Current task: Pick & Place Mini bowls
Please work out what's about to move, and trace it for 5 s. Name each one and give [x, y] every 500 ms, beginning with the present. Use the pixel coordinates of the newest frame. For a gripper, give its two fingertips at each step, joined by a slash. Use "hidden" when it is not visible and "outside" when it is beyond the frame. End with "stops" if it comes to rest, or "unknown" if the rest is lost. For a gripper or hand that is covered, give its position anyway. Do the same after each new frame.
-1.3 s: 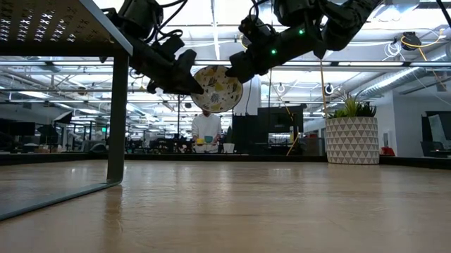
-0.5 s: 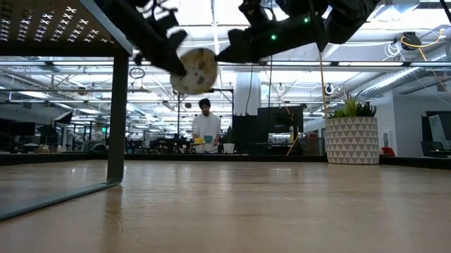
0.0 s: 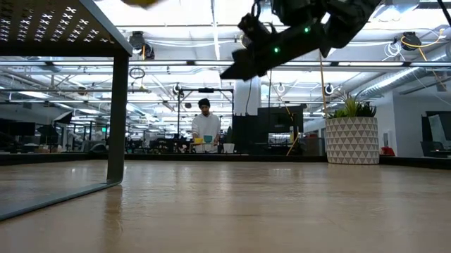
robot's left gripper: [146, 9]/[146, 8] outside outside outside outside outside outside outside outside outside outside

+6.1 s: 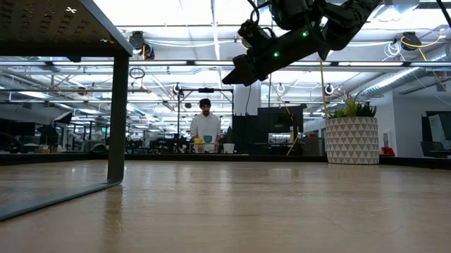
robot's left gripper: [110, 32]/[106, 27] [112, 41]/[108, 36] [118, 56]/[115, 51] [117, 59]/[113, 54] [118, 69]/[115, 65] stops
robot's right gripper: [226, 80]/[227, 80] [226, 80]/[227, 80] [226, 80]/[227, 80] [226, 80]/[227, 80] [226, 81]/[227, 80] [242, 53]/[242, 53] [316, 20]/[316, 21] [350, 28]/[350, 29] [340, 63]/[340, 63] [343, 82]/[343, 83] [367, 72]/[364, 73]

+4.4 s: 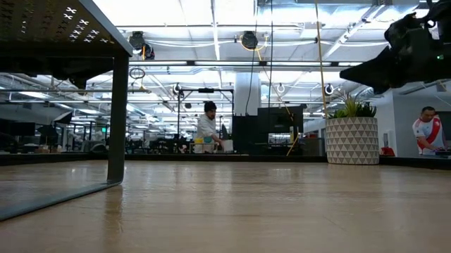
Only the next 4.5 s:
robot's right gripper: [342, 84]/[341, 85] [366, 68]/[364, 68] [366, 83]/[364, 84] stops

